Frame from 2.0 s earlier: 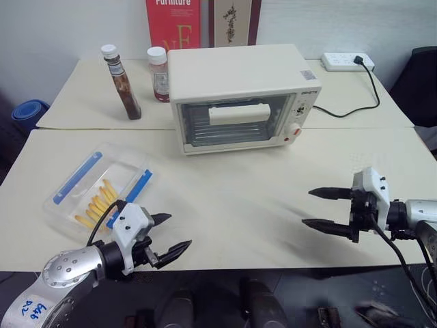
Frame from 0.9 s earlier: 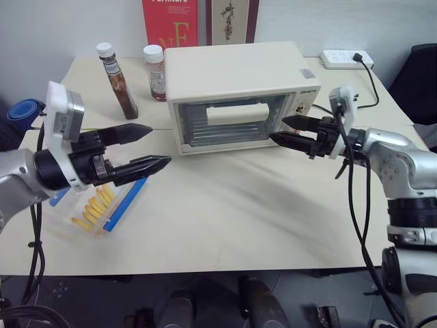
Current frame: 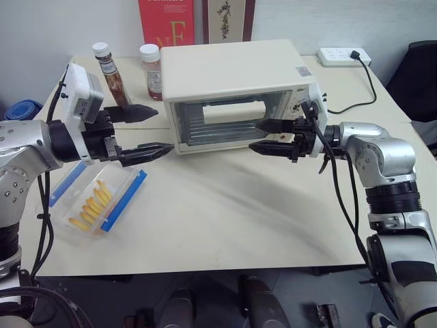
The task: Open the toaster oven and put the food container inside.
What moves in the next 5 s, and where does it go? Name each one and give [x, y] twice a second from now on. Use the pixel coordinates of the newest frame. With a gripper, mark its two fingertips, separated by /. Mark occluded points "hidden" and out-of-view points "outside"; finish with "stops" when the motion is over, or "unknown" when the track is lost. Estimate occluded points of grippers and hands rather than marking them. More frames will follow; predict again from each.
glass oven door with white handle: [231, 123] [226, 128] [225, 143] [224, 153] [225, 163] [226, 174] [227, 180] stops
left gripper: [158, 112]/[174, 146] [164, 106]/[179, 141] [174, 106]/[184, 133] [190, 117]/[188, 124] [193, 143]/[192, 148] [195, 170]/[197, 173] [188, 178]/[191, 184] [117, 182]/[134, 196] [25, 235]/[54, 232] [56, 217]/[59, 222] [87, 201]/[85, 206]
right gripper: [255, 125]/[249, 146] [261, 125]/[251, 144] [259, 147]/[251, 171] [256, 161]/[242, 184] [276, 171]/[263, 197] [295, 180]/[285, 210] [299, 162]/[290, 196] [270, 151]/[268, 185] [244, 153]/[250, 182] [240, 150]/[244, 177] [238, 152]/[242, 180]

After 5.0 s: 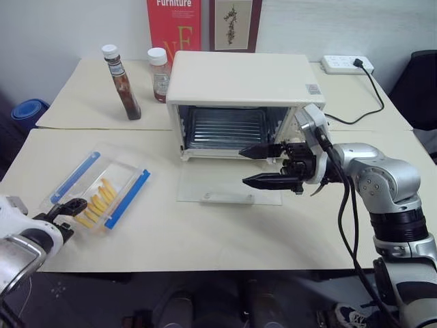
clear food container with blue clips, holding fries: [95, 191] [109, 186] [116, 187] [195, 165] [226, 168] [227, 169] [227, 169] [227, 153] [225, 125] stops
left gripper: [87, 201]/[85, 206] [85, 204]/[82, 208] [81, 192]/[79, 199] [159, 159]/[156, 165] [190, 158]/[189, 162] [193, 135]/[191, 139] [198, 191]/[197, 194] [211, 186]/[211, 189] [213, 147]/[213, 149] [196, 154]/[195, 158] [158, 157]/[164, 190]
right gripper: [238, 152]/[242, 180] [246, 147]/[247, 177] [266, 158]/[266, 187] [286, 172]/[281, 202] [293, 163]/[281, 191] [308, 163]/[293, 188] [278, 198]/[276, 204] [263, 185]/[263, 188] [259, 147]/[259, 150] [279, 171]/[279, 174] [271, 207]/[271, 209]

